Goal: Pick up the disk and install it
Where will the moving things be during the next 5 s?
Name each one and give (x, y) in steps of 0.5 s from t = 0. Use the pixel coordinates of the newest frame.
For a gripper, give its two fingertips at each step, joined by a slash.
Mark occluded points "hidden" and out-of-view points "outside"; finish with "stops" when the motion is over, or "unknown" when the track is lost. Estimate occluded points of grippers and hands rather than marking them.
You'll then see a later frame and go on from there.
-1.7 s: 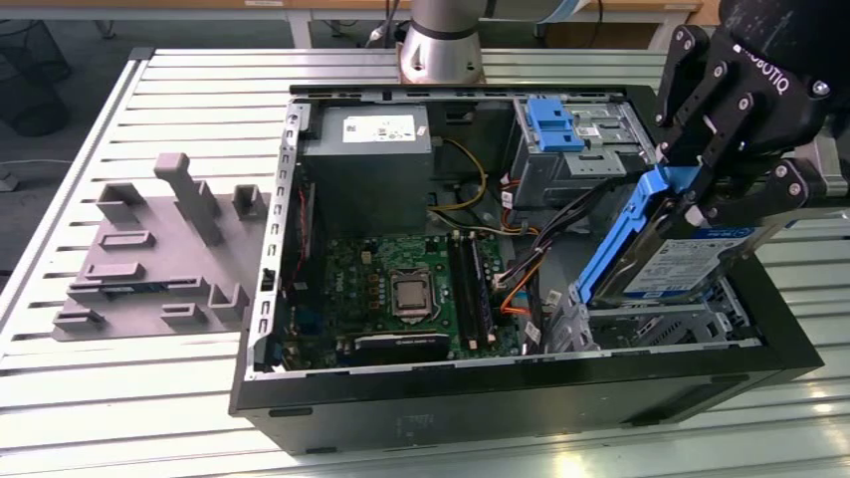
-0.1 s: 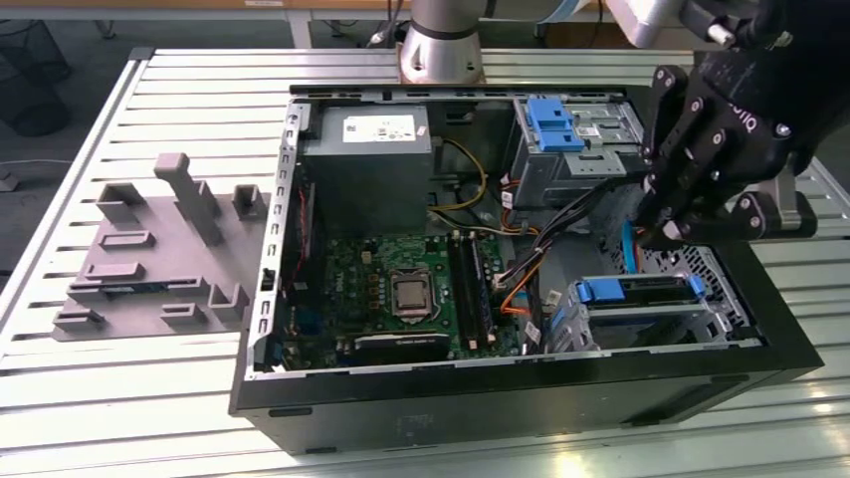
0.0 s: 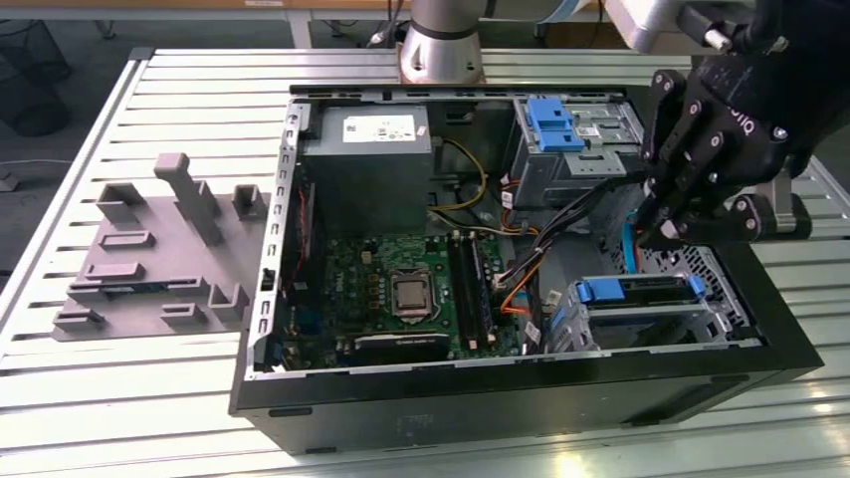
gripper: (643, 223)/(653, 246) (642, 240)/(643, 243) (637, 249)/(638, 249) (635, 252)/(635, 252) (633, 254)/(633, 255) (629, 261)/(629, 261) (628, 261)/(628, 262) (628, 262)/(628, 262) (628, 262)/(628, 262) (640, 261)/(641, 261) (658, 260)/(658, 261)

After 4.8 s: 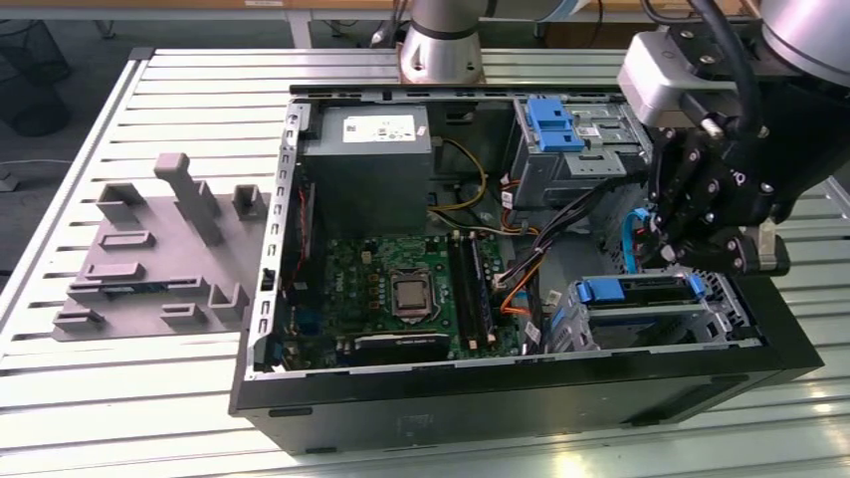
gripper: (652, 260)/(652, 261) (665, 259)/(665, 260) (679, 256)/(680, 257) (687, 249)/(687, 250) (680, 241)/(680, 241) (679, 240)/(679, 241) (679, 240)/(679, 241) (678, 238)/(680, 243) (676, 237)/(680, 244) (672, 232)/(679, 246) (669, 229)/(676, 243)

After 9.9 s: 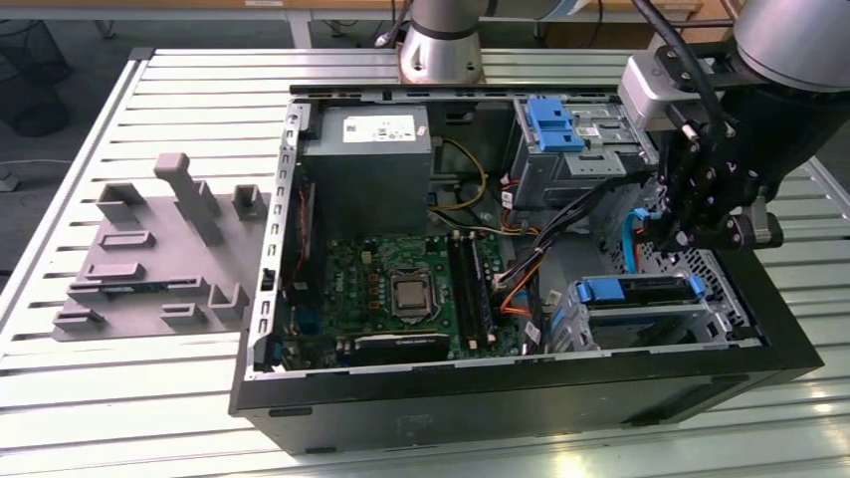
gripper: (665, 235)/(671, 248) (666, 238)/(669, 245) (666, 239)/(669, 245) (666, 239)/(669, 245) (670, 247)/(674, 253) (669, 253)/(672, 259) (664, 255)/(667, 261) (667, 261)/(670, 267) stops

